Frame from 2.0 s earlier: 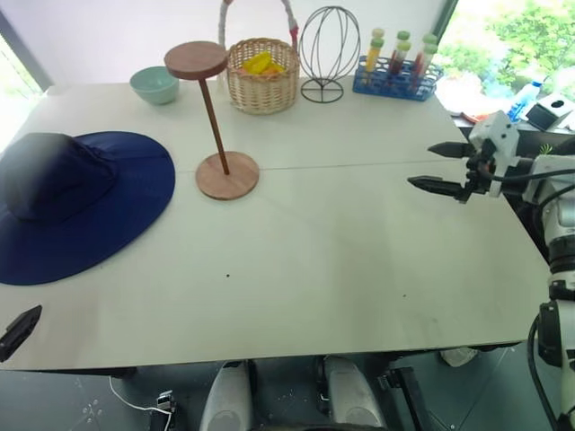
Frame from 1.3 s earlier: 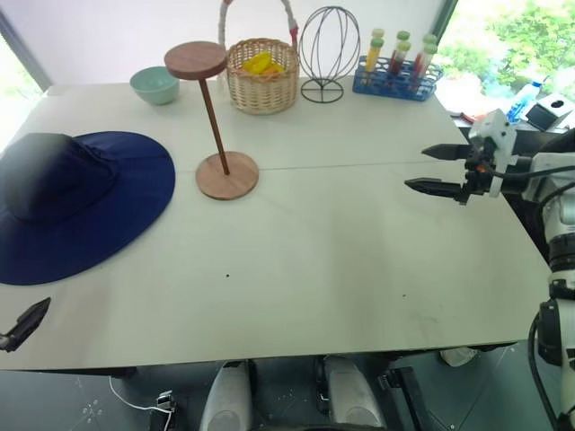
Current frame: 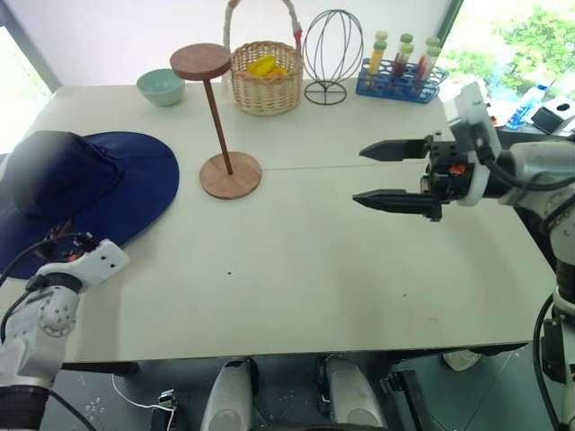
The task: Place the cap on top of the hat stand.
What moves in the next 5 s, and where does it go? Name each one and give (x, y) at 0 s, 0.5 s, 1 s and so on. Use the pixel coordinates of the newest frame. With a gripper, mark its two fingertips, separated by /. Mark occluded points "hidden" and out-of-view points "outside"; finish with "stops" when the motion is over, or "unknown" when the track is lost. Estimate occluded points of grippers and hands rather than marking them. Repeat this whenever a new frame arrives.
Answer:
navy blue wide-brim hat: (79, 200) (77, 192) (74, 182) (80, 126) (87, 70) (137, 38) (226, 18) (270, 18) (249, 50) (238, 74) (223, 98)
left gripper: (72, 218)/(88, 236) (75, 208)/(85, 220) (78, 201)/(81, 207) (57, 110)/(60, 113) (36, 18)/(39, 19) (112, 0)/(116, 0) (193, 0)/(197, 0) (216, 0)/(219, 0) (167, 0)/(171, 0) (143, 20)/(151, 27) (137, 71)/(156, 93)
right gripper: (358, 154)/(351, 198) (366, 143)/(356, 187) (375, 133)/(363, 177) (388, 114)/(374, 159) (402, 95)/(384, 140) (419, 79)/(398, 123) (437, 75)/(413, 119) (439, 73)/(414, 113) (435, 73)/(410, 111) (426, 76)/(401, 111) (418, 82)/(393, 116)

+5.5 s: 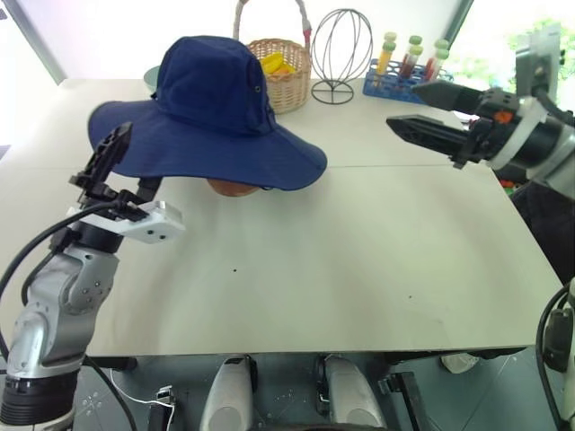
navy blue wide-brim hat: (208, 121) (213, 124) (208, 125) (204, 125) (198, 126) (189, 134) (182, 148) (188, 143) (195, 135) stops
left gripper: (130, 122)/(162, 160) (158, 195)/(200, 235) (86, 185)/(113, 222) (76, 176)/(96, 214) (84, 161)/(104, 198) (88, 156)/(110, 192) (93, 154)/(115, 188) (95, 148)/(117, 181) (97, 142)/(120, 174) (92, 139)/(115, 171) (68, 144)/(94, 177)
right gripper: (411, 88)/(385, 120) (398, 112)/(377, 146) (349, 153)/(339, 207) (291, 152)/(276, 206) (263, 146)/(254, 179) (255, 155)/(255, 161) (249, 157)/(251, 163) (255, 154)/(254, 169) (263, 145)/(260, 173) (315, 137)/(305, 174) (404, 121)/(392, 157)

